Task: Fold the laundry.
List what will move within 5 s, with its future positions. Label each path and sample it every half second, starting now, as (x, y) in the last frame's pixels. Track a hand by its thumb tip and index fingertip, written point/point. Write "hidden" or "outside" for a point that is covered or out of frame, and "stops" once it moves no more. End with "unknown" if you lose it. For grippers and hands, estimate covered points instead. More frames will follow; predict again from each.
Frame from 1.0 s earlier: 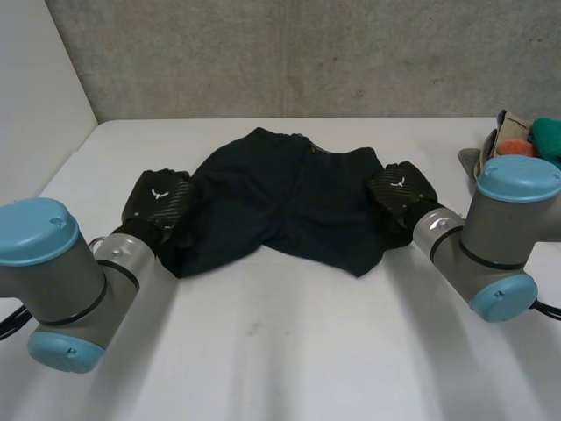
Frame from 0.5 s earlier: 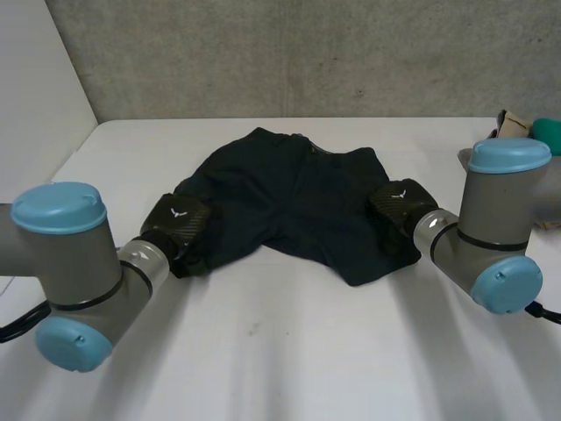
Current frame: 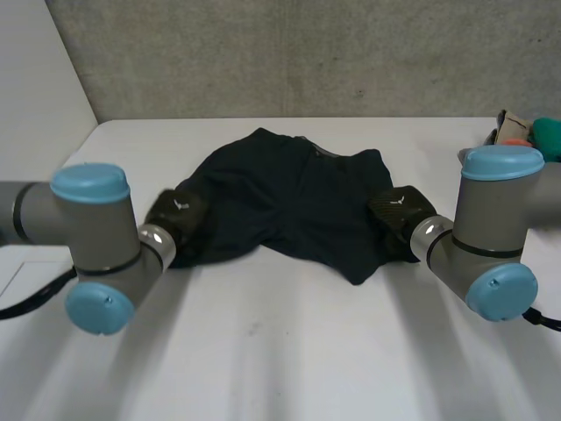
dark shorts: (284, 205) (250, 230) (255, 238) (255, 239) (253, 219) (257, 128) (286, 91) (280, 180) (280, 206) (280, 215) (277, 264)
left robot hand: (194, 253)/(209, 214) (150, 135)/(161, 89) (170, 202)/(194, 152) (209, 310)/(232, 242) (208, 253)/(227, 218) (158, 67)/(180, 42) outside (189, 192)/(207, 158) (179, 265)/(204, 213) (191, 281)/(216, 246) (174, 323)/(206, 285)
right robot hand: (389, 252)/(370, 219) (252, 325)/(230, 259) (356, 273)/(318, 211) (369, 257)/(339, 223) (381, 215)/(356, 186) (423, 90)/(401, 66) outside (375, 193)/(358, 162) (374, 248)/(358, 213) (383, 262)/(364, 230) (405, 321)/(373, 292)

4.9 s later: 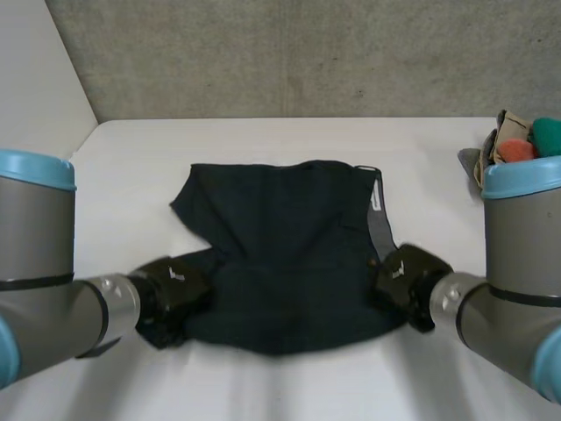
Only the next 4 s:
dark shorts: (280, 259) (268, 277) (269, 275) (266, 279) (266, 278) (266, 277) (261, 281) (263, 272) (266, 272)
left robot hand: (177, 340)/(208, 307) (170, 266)/(206, 217) (187, 238)/(211, 212) (147, 241)/(174, 206) (175, 228)/(199, 198) (162, 228)/(186, 202) (136, 231)/(157, 192) (155, 381)/(193, 325) (180, 375)/(211, 330)
right robot hand: (405, 321)/(373, 293) (406, 320)/(373, 290) (405, 315)/(372, 284) (401, 318)/(367, 285) (401, 316)/(368, 283) (403, 313)/(367, 278) (392, 309)/(359, 272) (382, 271)/(356, 232) (386, 281)/(361, 241)

